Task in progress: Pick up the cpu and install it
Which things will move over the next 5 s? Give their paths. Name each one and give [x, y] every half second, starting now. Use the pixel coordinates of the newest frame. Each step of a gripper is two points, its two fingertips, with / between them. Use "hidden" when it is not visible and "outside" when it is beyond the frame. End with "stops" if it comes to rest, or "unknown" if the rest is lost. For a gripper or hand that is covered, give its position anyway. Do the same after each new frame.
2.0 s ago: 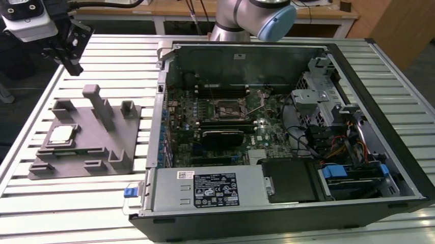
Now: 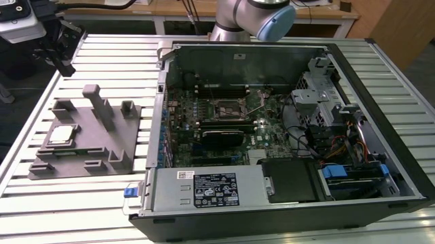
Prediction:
gripper: [74, 80]/[73, 80] [72, 81]/[71, 81] [70, 81]/[69, 81] [68, 81]/[67, 81] [66, 81]/[65, 81] [64, 81]/[63, 81] [62, 82]/[61, 82] [47, 83]/[47, 83] [38, 83]/[37, 83] [33, 84]/[33, 84] [32, 84]/[32, 84]

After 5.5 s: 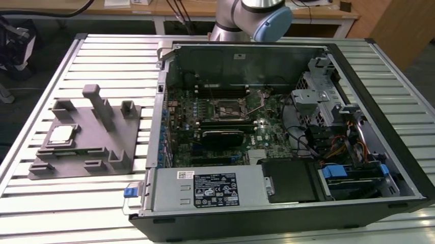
gripper: [32, 85]/[32, 85] [34, 88]/[33, 88] [35, 91]/[35, 91] [41, 95]/[32, 95] [49, 97]/[26, 97] [52, 99]/[26, 100] [51, 100]/[26, 101] stops

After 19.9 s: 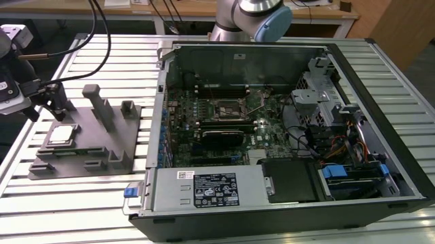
gripper: [65, 123]/[43, 123] [66, 124]/[44, 125] [67, 126]/[45, 127] [69, 129]/[47, 130] [71, 131]/[49, 132] [72, 132]/[50, 133] [74, 133]/[50, 134] [75, 134]/[51, 135] [76, 135]/[52, 136] stops

